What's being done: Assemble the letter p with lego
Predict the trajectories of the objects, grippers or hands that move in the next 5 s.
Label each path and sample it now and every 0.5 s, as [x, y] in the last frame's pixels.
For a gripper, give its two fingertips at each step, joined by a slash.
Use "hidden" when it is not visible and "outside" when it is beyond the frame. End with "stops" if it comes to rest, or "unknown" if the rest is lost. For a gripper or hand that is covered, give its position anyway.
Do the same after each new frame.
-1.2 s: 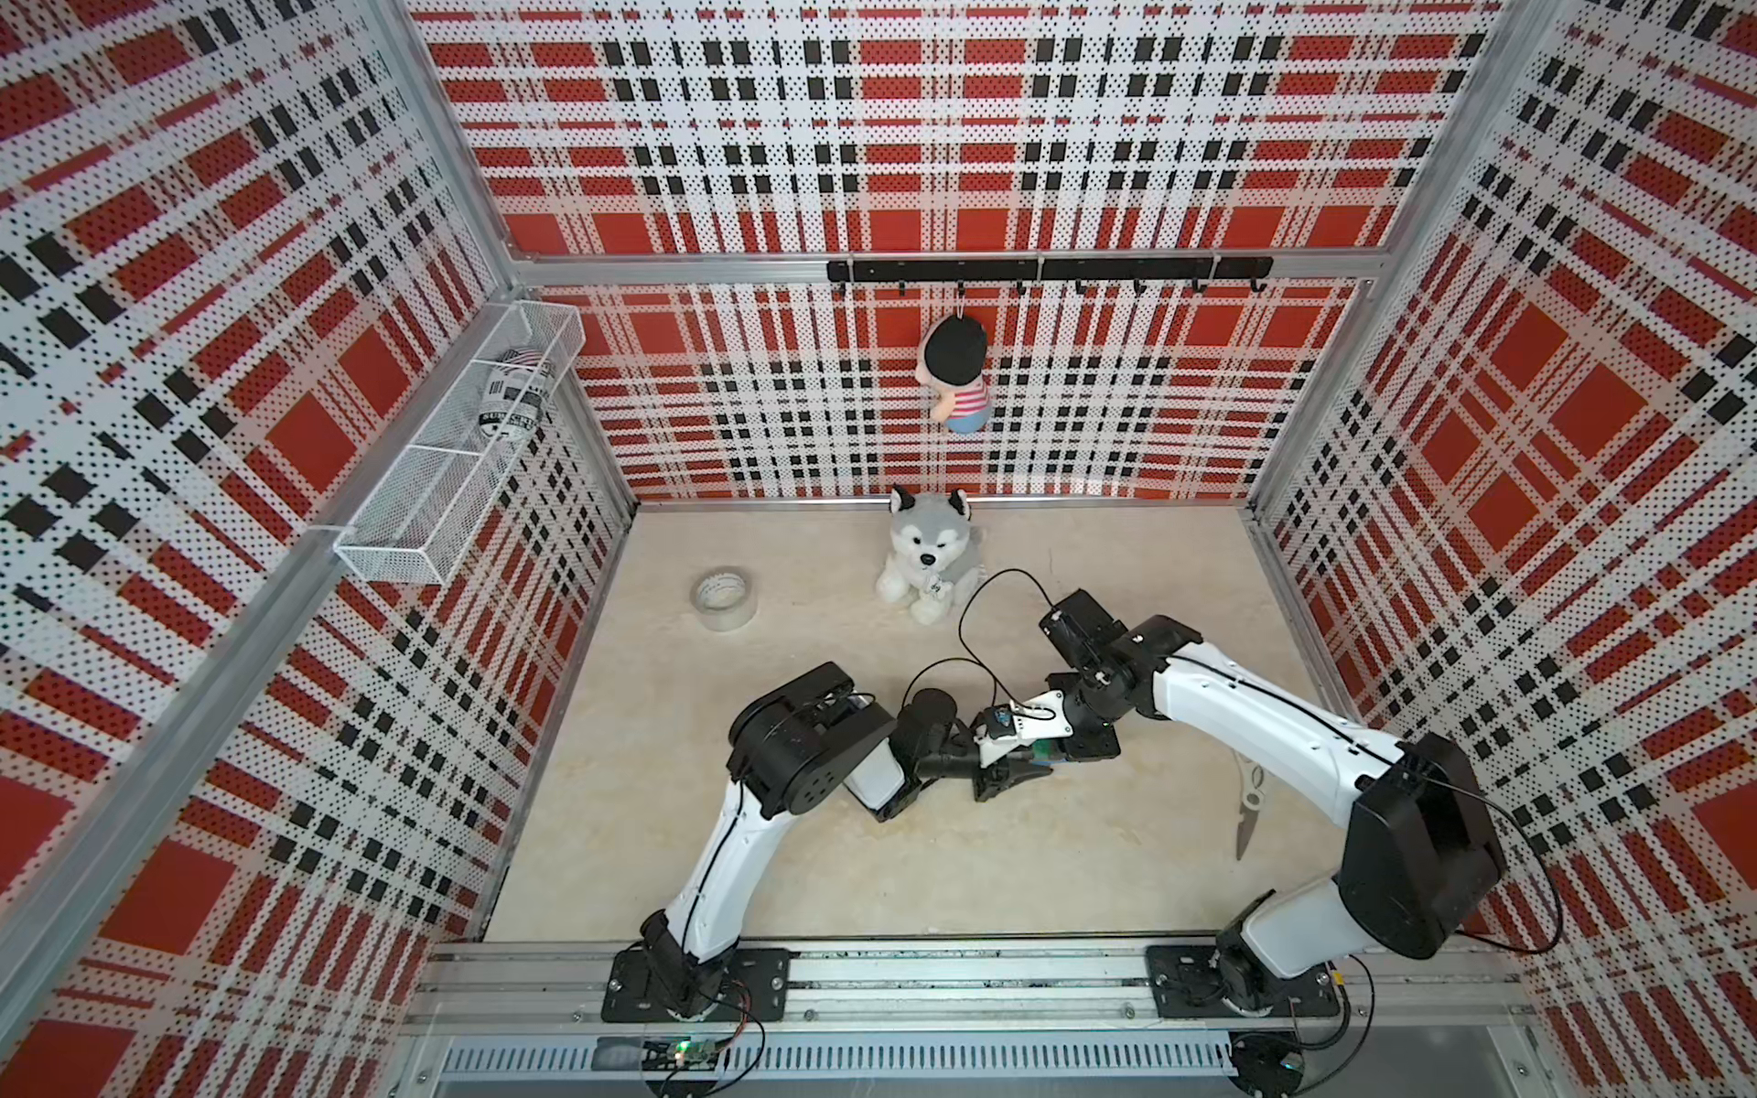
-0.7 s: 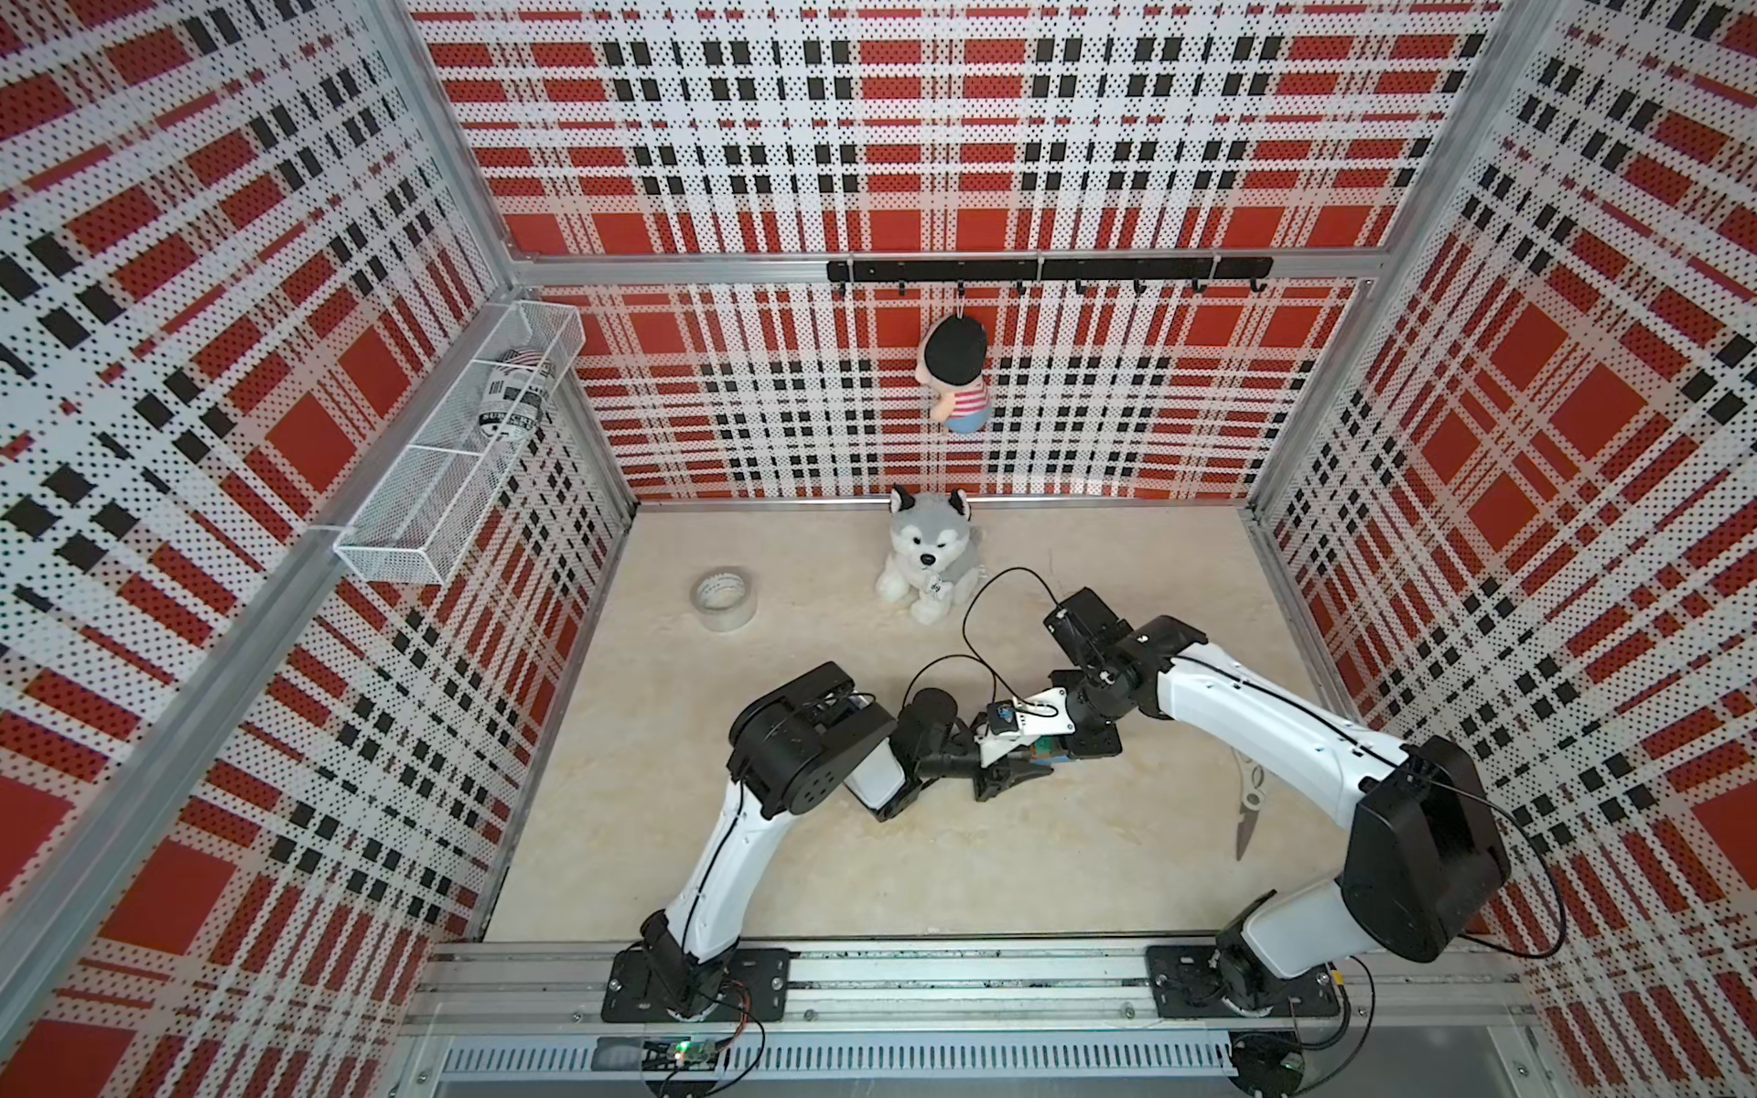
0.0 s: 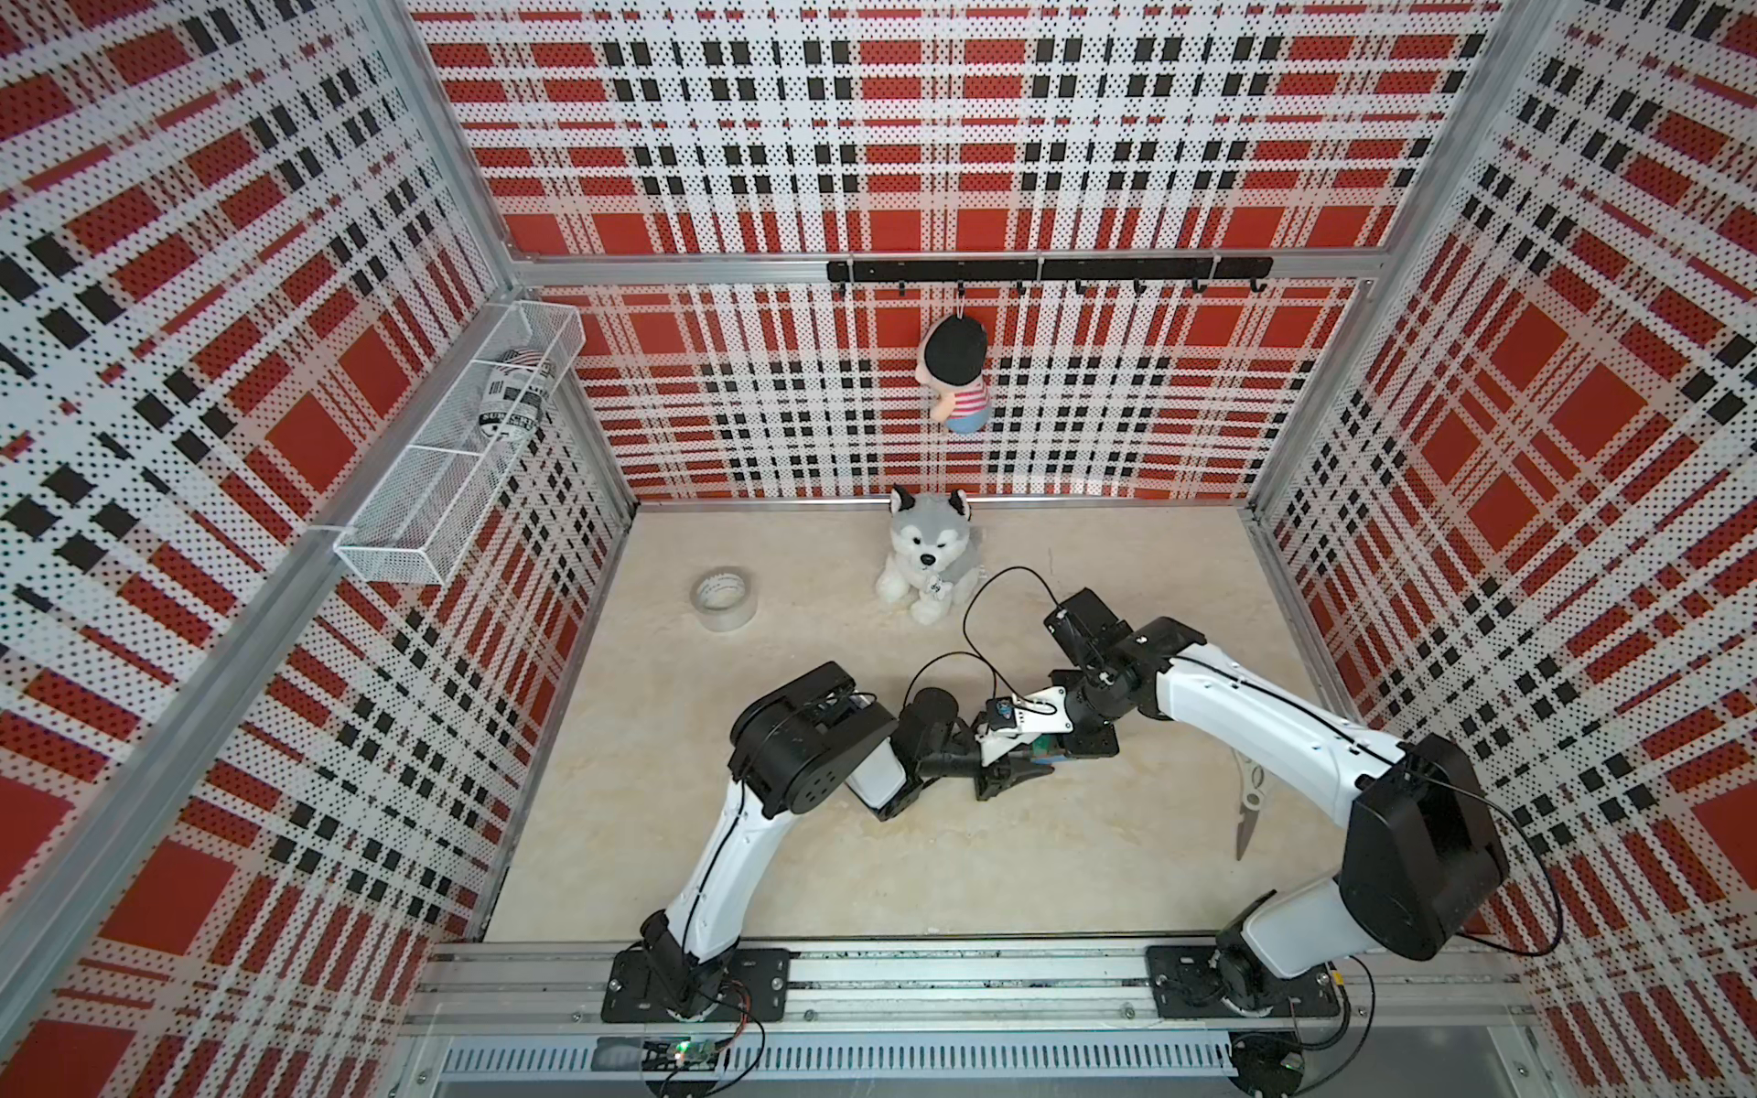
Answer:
multicolored lego assembly: [1046, 747] [1046, 747] [1047, 747] [1050, 746] [1054, 744] [1051, 741] [1032, 727] [995, 716] [974, 739] [973, 722] [979, 711]
robot's left gripper: [1044, 749]/[1048, 771] [1043, 749]/[1048, 771] [1043, 748]/[1048, 770] [1043, 748]/[1048, 770] [1043, 748]/[1048, 770] [1042, 745]/[1047, 766] [1022, 750]/[1030, 771] [990, 750]/[1002, 761] [971, 772]/[983, 769] [964, 750]/[981, 748] [941, 720]/[988, 721]
robot's right gripper: [1053, 751]/[1048, 726] [1055, 748]/[1051, 723] [1054, 748]/[1050, 723] [1054, 750]/[1049, 726] [1054, 753]/[1049, 730] [1050, 755]/[1044, 715] [1055, 699]/[1071, 618] [1066, 627]/[1133, 583] [1066, 631]/[1133, 590] stops

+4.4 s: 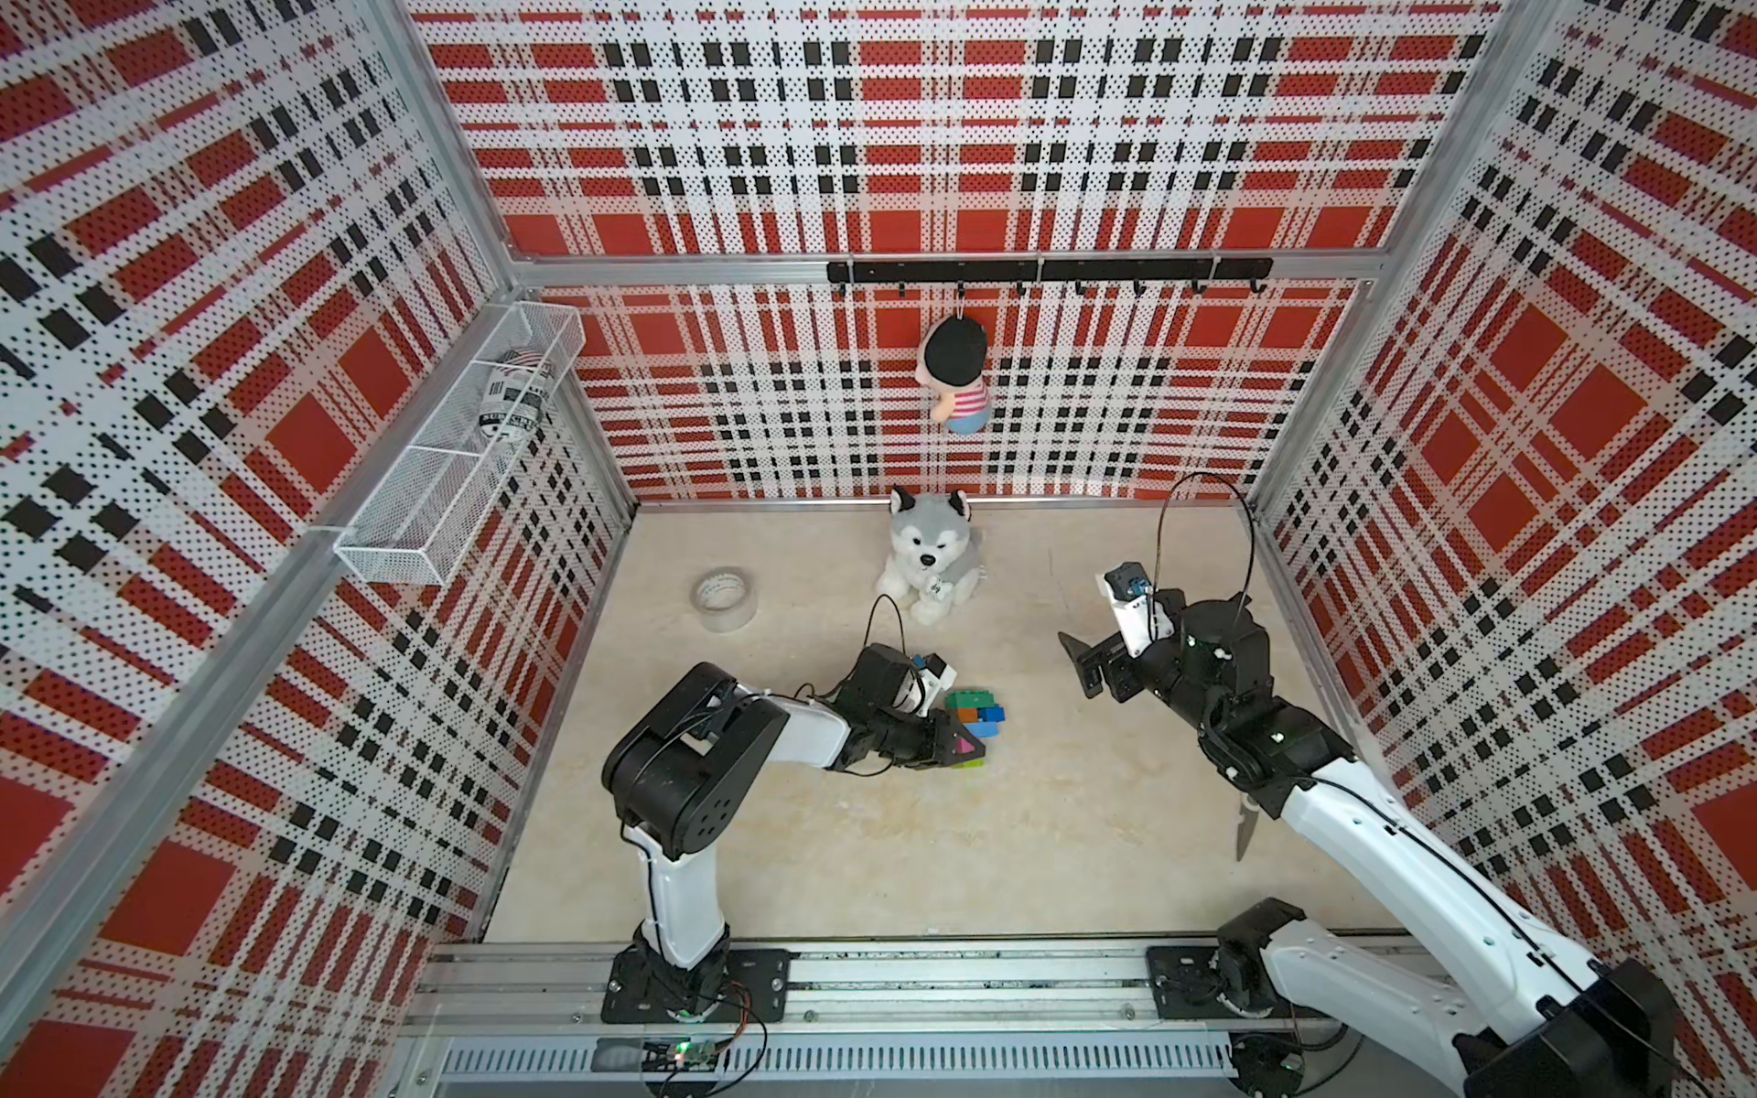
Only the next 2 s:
robot's left gripper: [968, 754]/[982, 752] [955, 729]/[997, 729] [850, 696]/[913, 698] [625, 700]/[694, 668] [674, 640]/[744, 627]
robot's right gripper: [1063, 635]/[1128, 594] [1062, 639]/[1127, 598] [1087, 626]/[1157, 598] [1117, 671]/[1188, 659] [1156, 626]/[1227, 631]

